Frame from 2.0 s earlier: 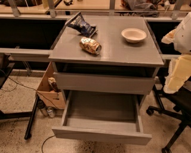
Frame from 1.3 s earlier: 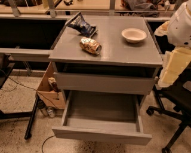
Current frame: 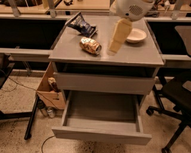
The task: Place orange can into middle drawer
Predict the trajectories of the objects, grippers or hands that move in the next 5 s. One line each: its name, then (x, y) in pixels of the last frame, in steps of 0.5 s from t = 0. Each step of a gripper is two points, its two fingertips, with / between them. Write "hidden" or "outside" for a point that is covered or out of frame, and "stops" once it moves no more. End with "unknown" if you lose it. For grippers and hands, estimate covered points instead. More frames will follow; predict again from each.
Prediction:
orange can: (90, 46) (90, 46) (90, 46) (90, 46) (90, 46) (90, 46) (90, 46) (90, 46) (90, 46) (91, 46) (96, 45)
robot gripper: (111, 53)/(110, 12) (89, 49)/(96, 10) (68, 42)/(77, 7) (62, 37)/(70, 4) (65, 39)/(72, 11) (72, 45)/(78, 20) (79, 49)/(86, 27) (83, 53)/(90, 35) (85, 56)/(92, 39) (90, 54)/(95, 40) (98, 52)/(102, 40)

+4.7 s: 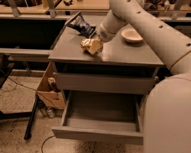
orange can: (92, 46) (99, 44) (107, 48) (113, 54) (113, 63) (108, 78) (103, 94) (98, 108) (97, 114) (97, 116) (98, 114)
robot gripper: (91, 53)/(96, 41) (101, 52)/(105, 39) (111, 57)/(115, 42) (118, 65)/(121, 47) (119, 73)/(120, 54) (114, 88)/(115, 71) (108, 104)/(111, 88) (102, 117)/(105, 102) (99, 123)/(103, 110) (98, 124)/(102, 113) (98, 122)/(103, 113)

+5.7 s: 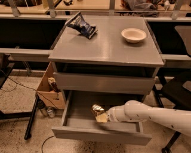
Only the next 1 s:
orange can: (99, 112) (101, 118) (103, 125)
robot gripper: (98, 120)/(104, 112) (95, 120)/(102, 113) (92, 120)/(100, 113)

